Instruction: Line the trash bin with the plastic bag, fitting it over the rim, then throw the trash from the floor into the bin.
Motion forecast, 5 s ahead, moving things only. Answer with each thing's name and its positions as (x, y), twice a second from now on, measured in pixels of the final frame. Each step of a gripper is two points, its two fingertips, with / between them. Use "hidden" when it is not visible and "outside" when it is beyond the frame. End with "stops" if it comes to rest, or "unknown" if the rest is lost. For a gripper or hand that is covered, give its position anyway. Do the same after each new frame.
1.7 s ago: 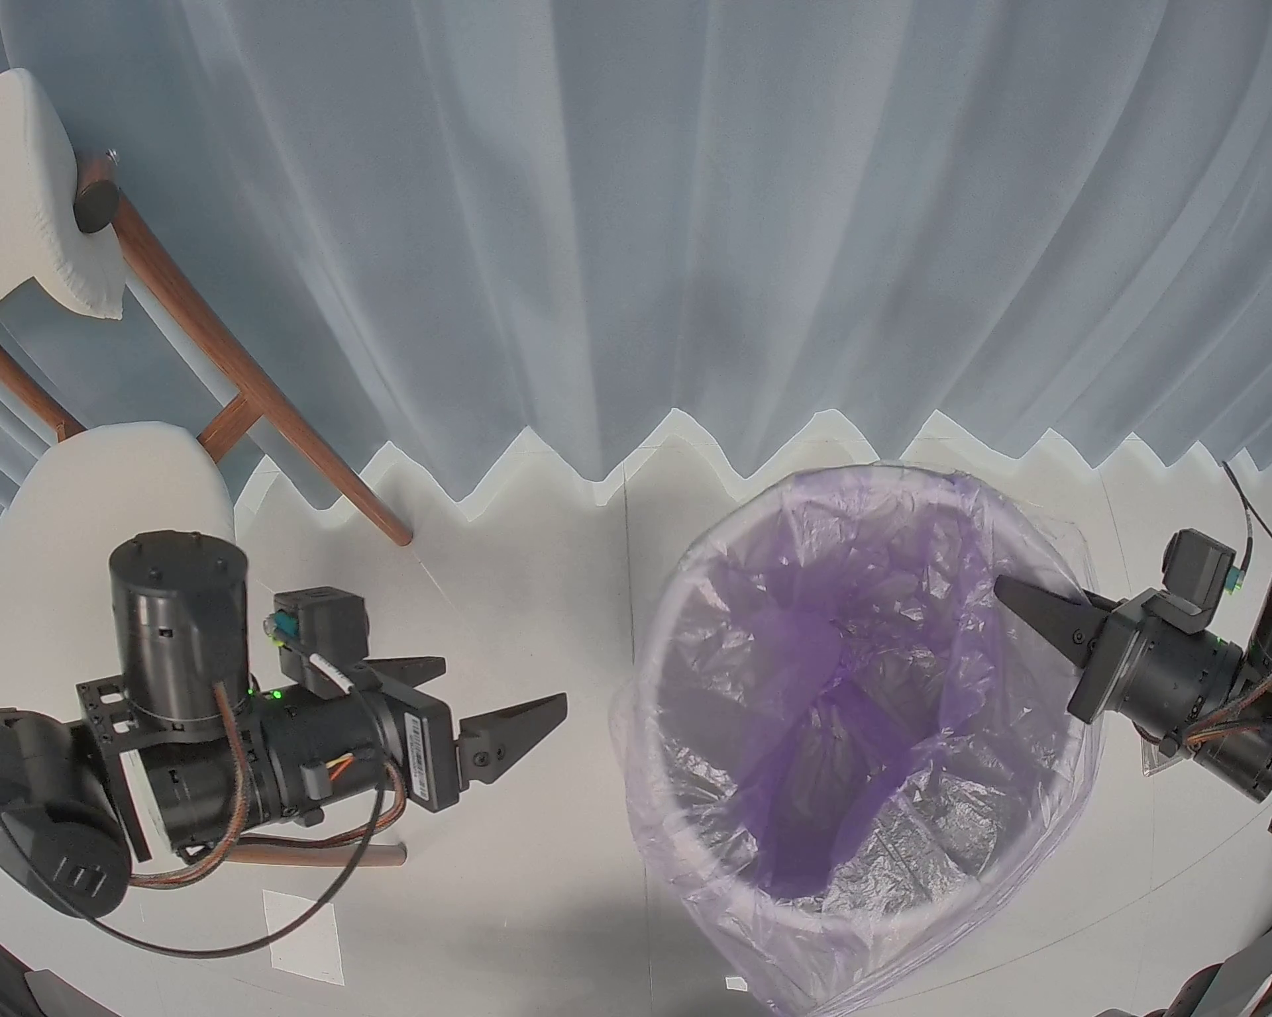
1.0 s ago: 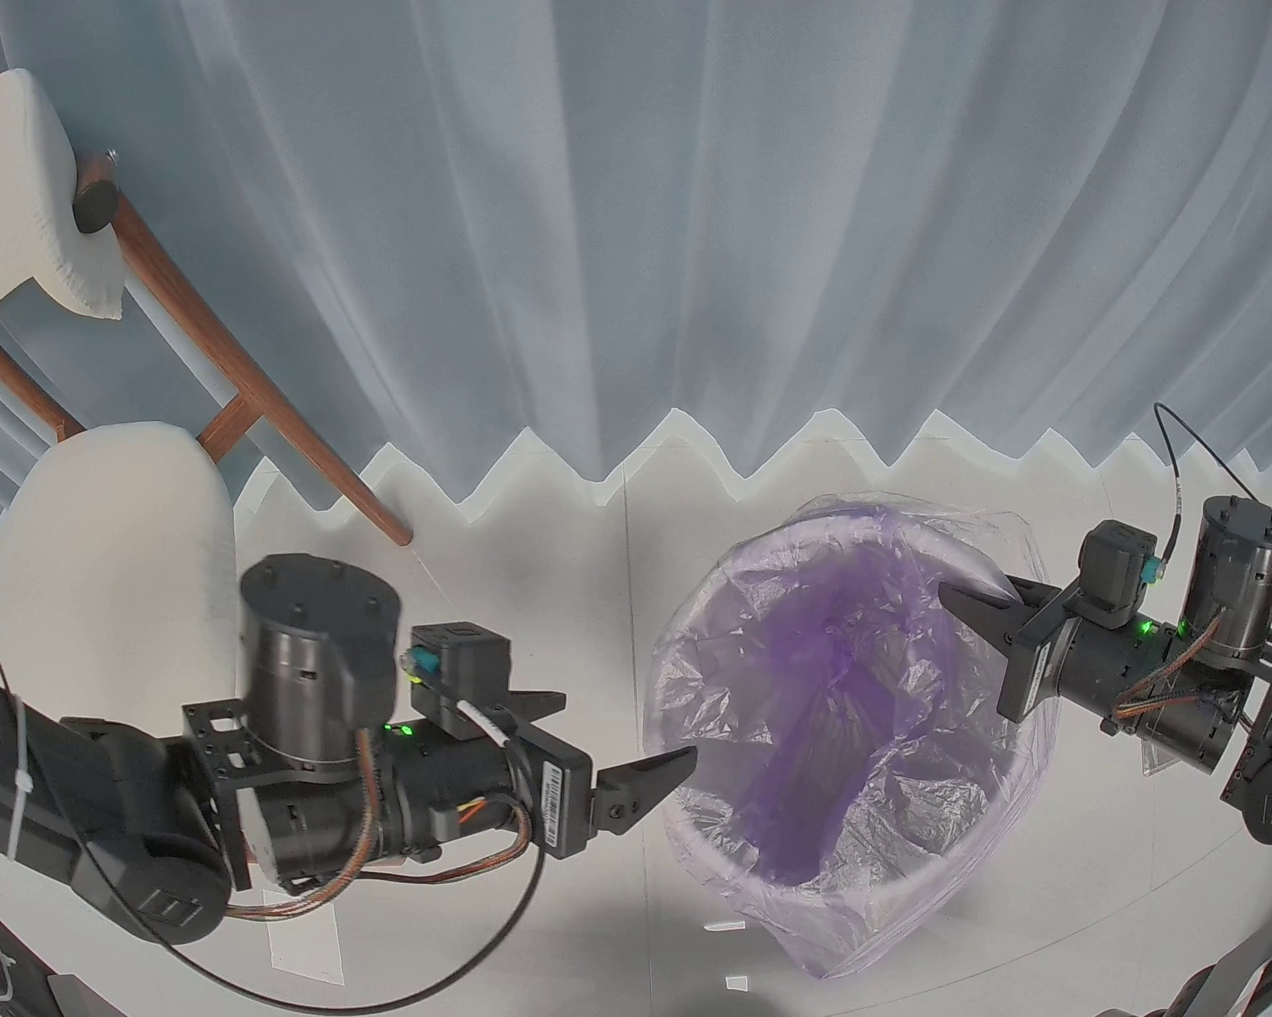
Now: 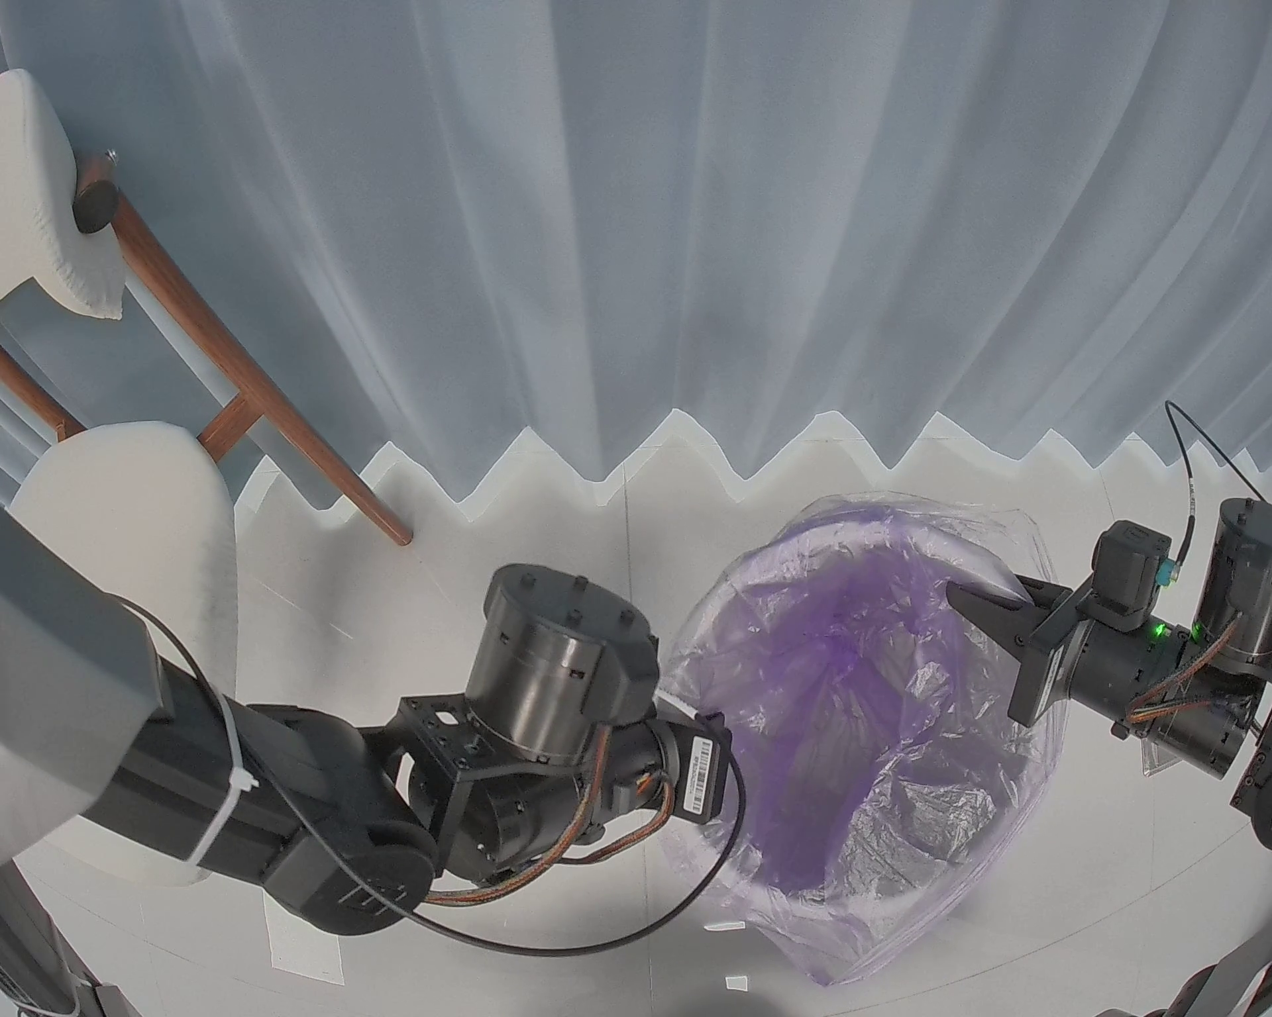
white round trash bin: (847, 711) (805, 715) (764, 718) (674, 665) (630, 612) (619, 595) (616, 580) (608, 560) (601, 563) (599, 580) (633, 553)
purple plastic bag: (855, 723) (814, 729) (773, 736) (686, 685) (642, 636) (629, 618) (625, 603) (611, 574) (601, 571) (599, 590) (633, 564)
robot's left gripper: (698, 719)/(718, 724) (689, 721)/(706, 724) (599, 683)/(615, 685) (499, 621)/(515, 621) (457, 578)/(472, 577) (443, 558)/(458, 556) (443, 547)/(458, 545) (426, 519)/(440, 515) (406, 504)/(420, 498) (403, 525)/(418, 522) (458, 475)/(473, 471)
robot's right gripper: (954, 590)/(966, 581) (931, 592)/(1013, 543) (952, 605)/(1022, 578) (949, 636)/(1016, 615) (898, 612)/(969, 609) (849, 627)/(934, 626) (803, 642)/(894, 633) (804, 632)/(897, 622) (819, 632)/(910, 625) (898, 614)/(984, 612) (883, 766)/(964, 712)

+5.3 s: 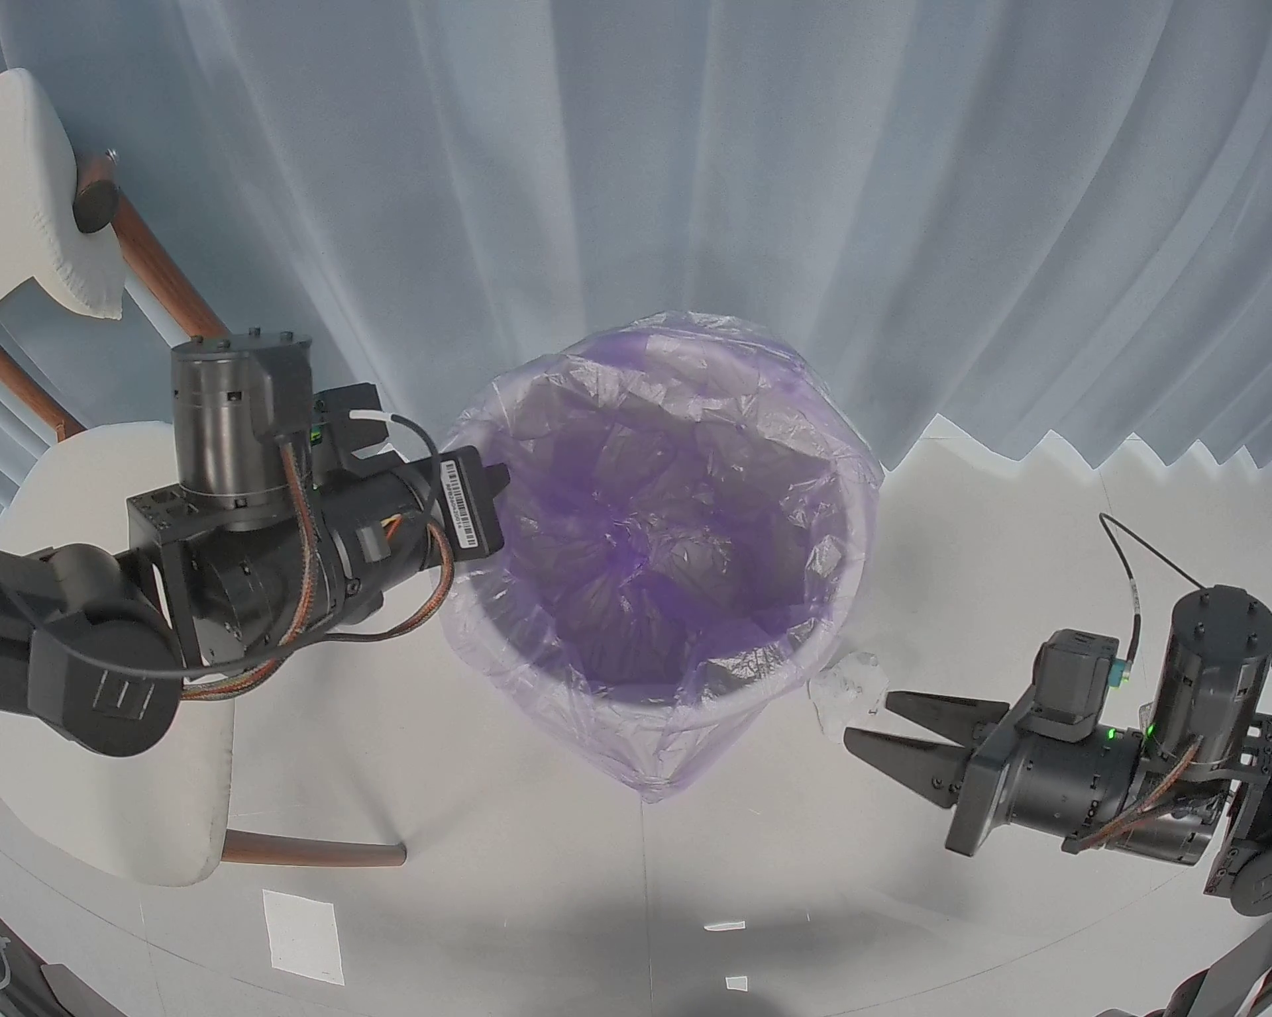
white round trash bin: (660, 530) (698, 502) (700, 463) (718, 443) (713, 415) (702, 445) (716, 557) (716, 510) (727, 581) (718, 654) (748, 665)
purple plastic bag: (660, 542) (696, 520) (698, 483) (713, 465) (708, 445) (694, 473) (712, 577) (714, 523) (724, 589) (709, 671) (739, 680)
robot's left gripper: (489, 478)/(504, 475) (527, 465)/(542, 461) (528, 452)/(543, 444) (541, 436)/(556, 429) (533, 411)/(548, 403) (518, 429)/(533, 422) (550, 514)/(567, 513) (552, 551)/(571, 551) (554, 554)/(572, 554) (572, 570)/(589, 570) (624, 588)/(640, 589)
robot's right gripper: (853, 740)/(893, 711) (740, 727)/(746, 723) (750, 640)/(757, 637) (744, 644)/(750, 642) (777, 684)/(783, 682) (863, 741)/(868, 738) (908, 692)/(986, 667) (861, 608)/(956, 594) (890, 687)/(983, 667) (947, 711)/(1034, 693) (1035, 627)/(1111, 631)

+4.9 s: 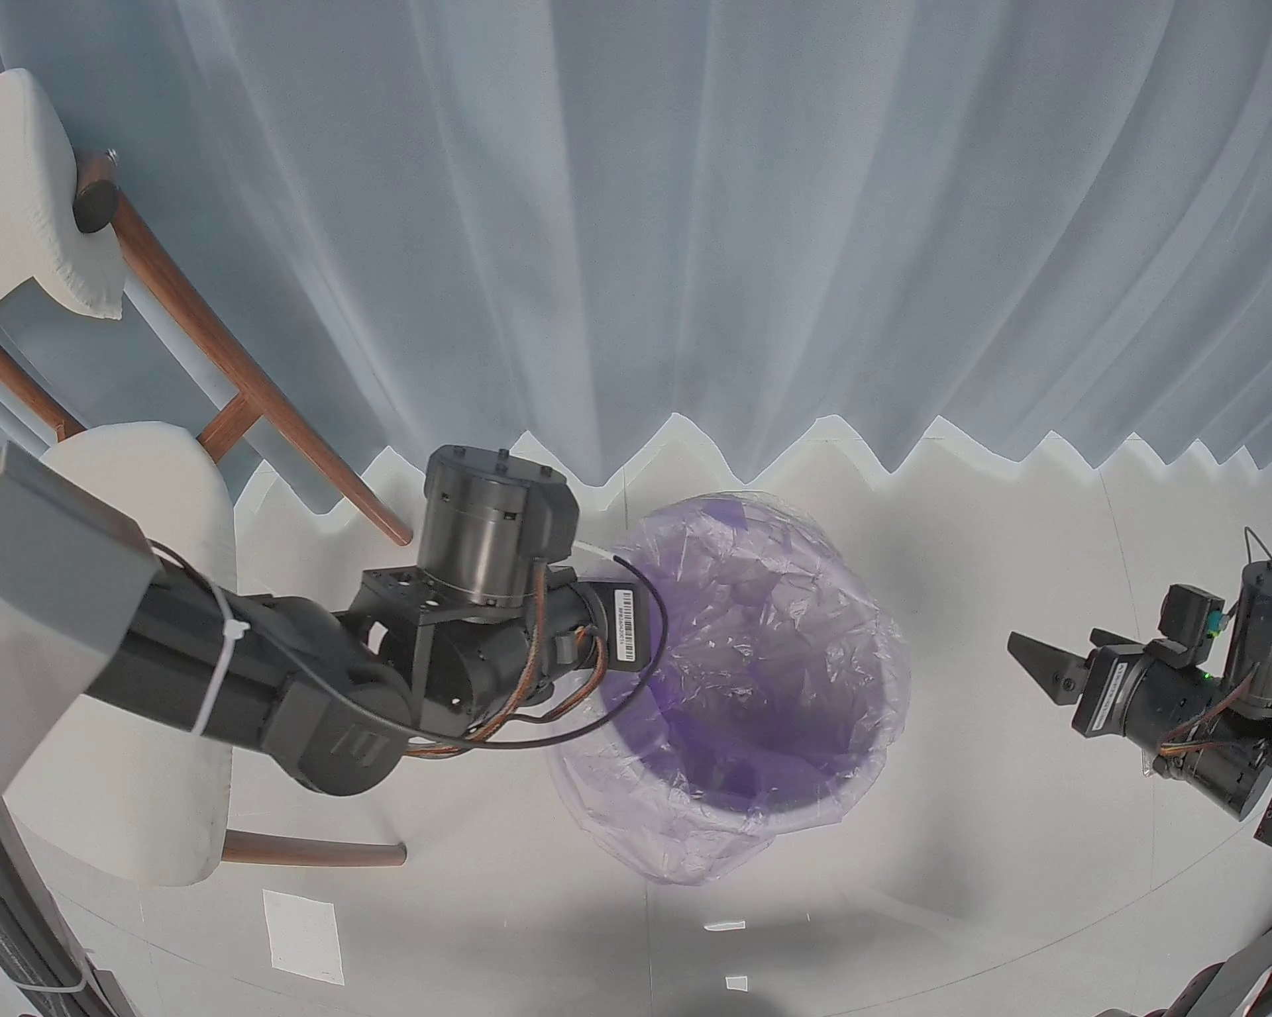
white round trash bin: (741, 669) (776, 646) (772, 654) (741, 686) (729, 672) (722, 646) (718, 607) (714, 555) (717, 580) (720, 623) (721, 647)
purple plastic bag: (731, 685) (769, 657) (768, 661) (741, 684) (732, 671) (727, 648) (723, 612) (720, 563) (721, 586) (724, 626) (726, 648)
crumpled white trash: hidden hidden hidden (847, 695) (846, 684) (845, 669) (847, 643) (845, 602) (848, 622) (848, 651) (846, 665)
robot's left gripper: (612, 592)/(629, 593) (665, 581)/(680, 581) (665, 592)/(679, 593) (621, 612)/(713, 616) (564, 615)/(674, 621) (460, 623)/(583, 632) (357, 700)/(468, 720) (316, 589)/(419, 574) (288, 544)/(382, 519) (297, 537)/(393, 515) (293, 536)/(388, 510)
robot's right gripper: (1016, 643)/(1095, 642) (1081, 584)/(1150, 598) (1089, 559)/(1158, 576) (1090, 560)/(1158, 576) (1095, 566)/(1163, 581) (1107, 610)/(1173, 622) (1107, 627)/(1173, 637) (1021, 630)/(1096, 637) (977, 646)/(1048, 643) (946, 676)/(1014, 672) (908, 668)/(974, 664)

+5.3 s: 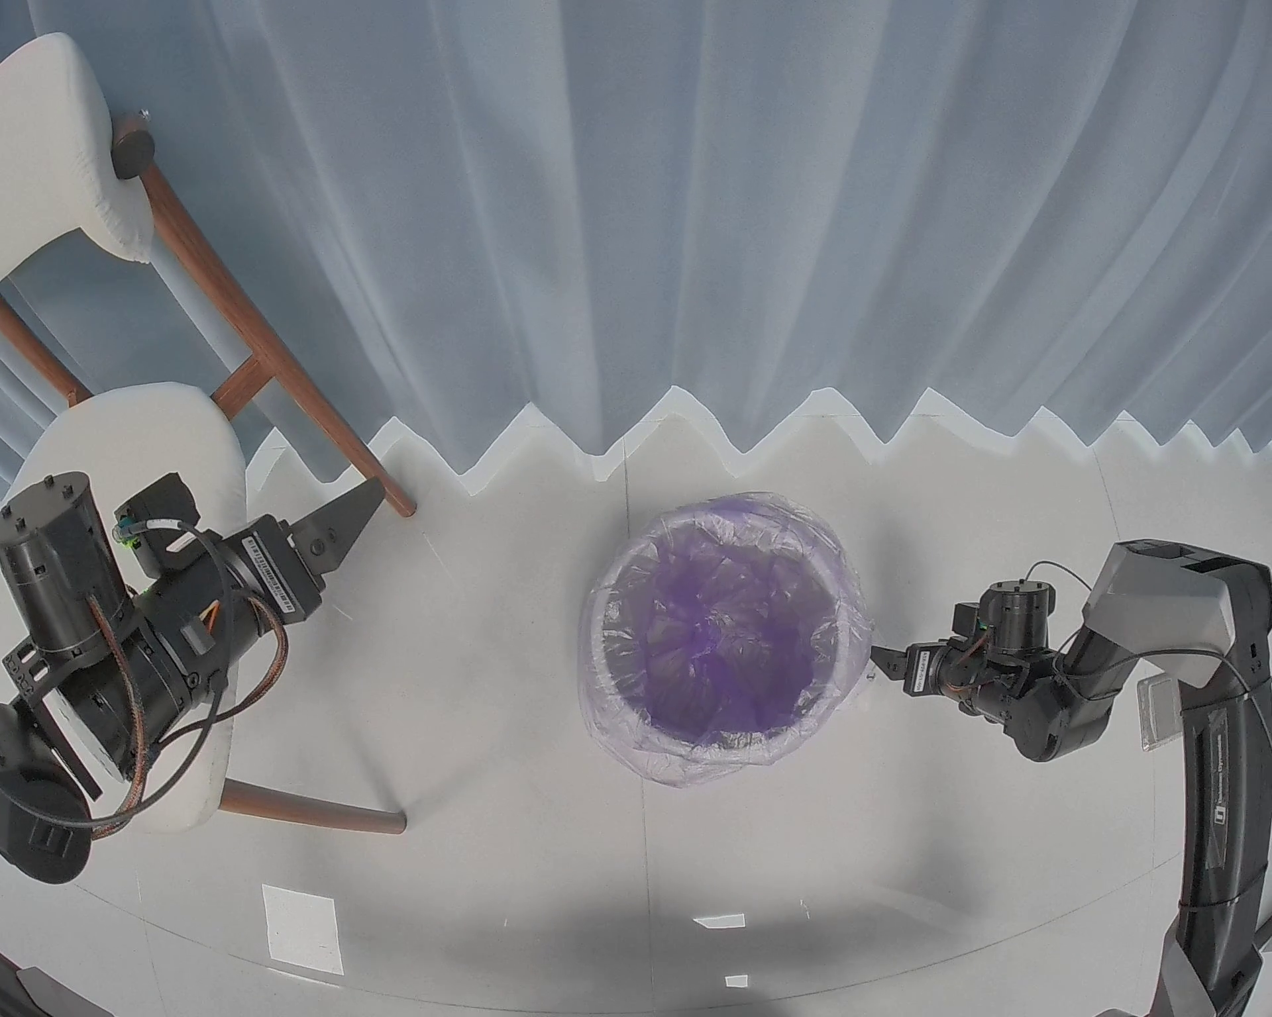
crumpled white trash: (845, 655) (845, 642) (845, 638) (869, 624) (952, 622) (1030, 580) (969, 568) (911, 563) (810, 574) (763, 586) (741, 598)
robot's left gripper: (288, 527)/(377, 489) (257, 545)/(344, 507) (207, 566)/(288, 527) (155, 557)/(227, 513) (154, 577)/(221, 551) (100, 673)/(166, 685) (96, 832)/(175, 884) (44, 844)/(121, 867) (56, 849)/(140, 883) (60, 855)/(148, 890) (60, 856)/(150, 892)
robot's right gripper: (874, 653)/(940, 649) (838, 638)/(902, 635) (856, 640)/(862, 639) (884, 619)/(890, 619) (975, 610)/(982, 610) (1053, 571)/(1060, 571) (993, 555)/(1000, 553) (943, 548)/(950, 543) (839, 570)/(846, 565) (780, 570)/(787, 565) (763, 589)/(771, 585)

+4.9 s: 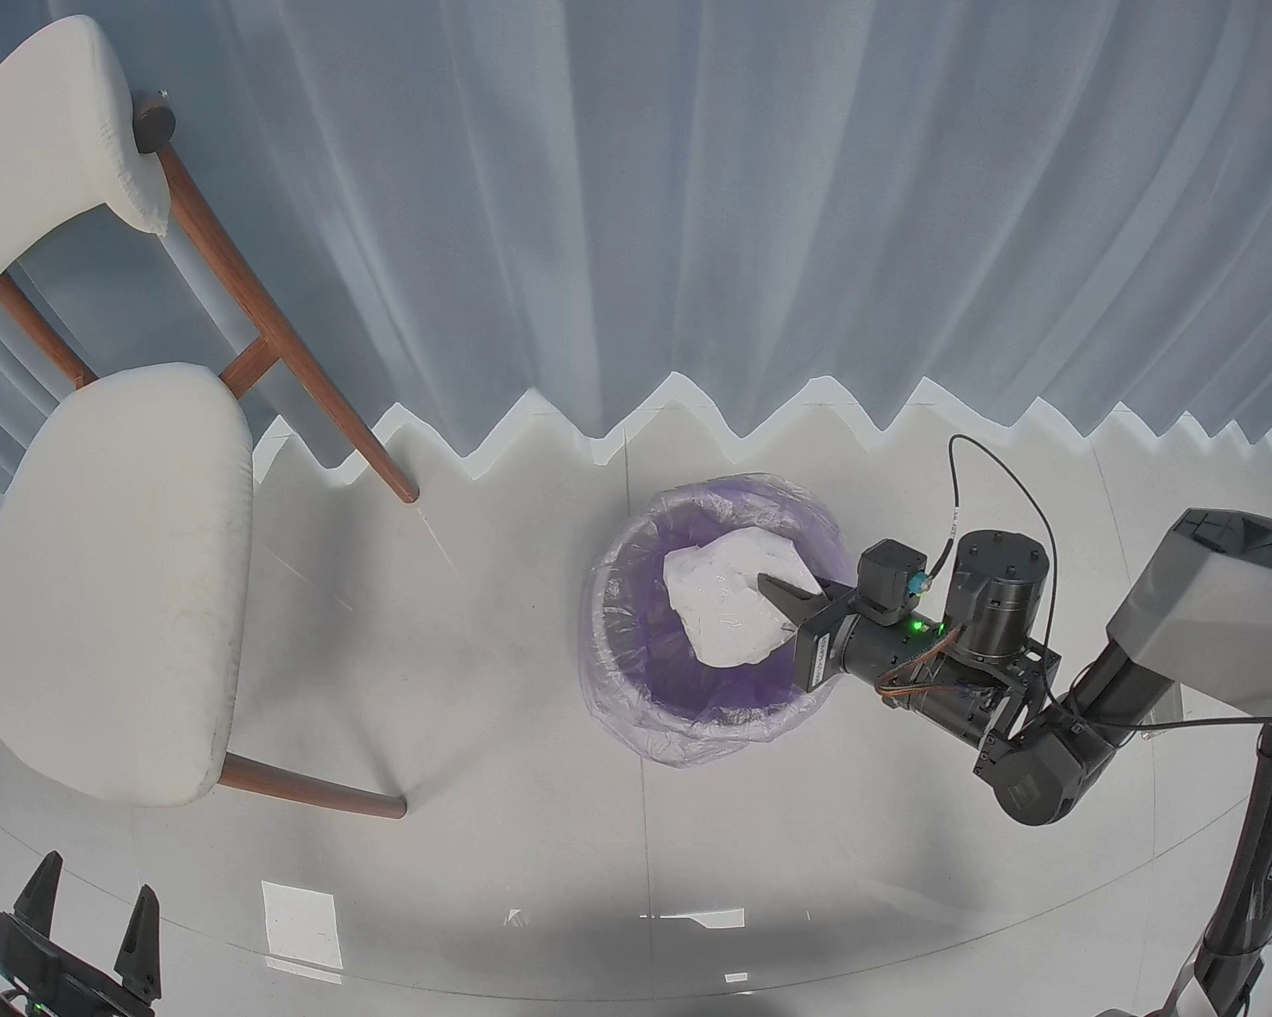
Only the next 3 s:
crumpled white trash: (739, 596) (745, 606) (737, 614) (718, 642) stops
robot's right gripper: (765, 583)/(773, 579) (769, 594)/(777, 591) (759, 602)/(772, 596) (737, 576)/(822, 544) (908, 487)/(993, 465) (1166, 588)/(1230, 566) (1182, 838)/(1251, 789)

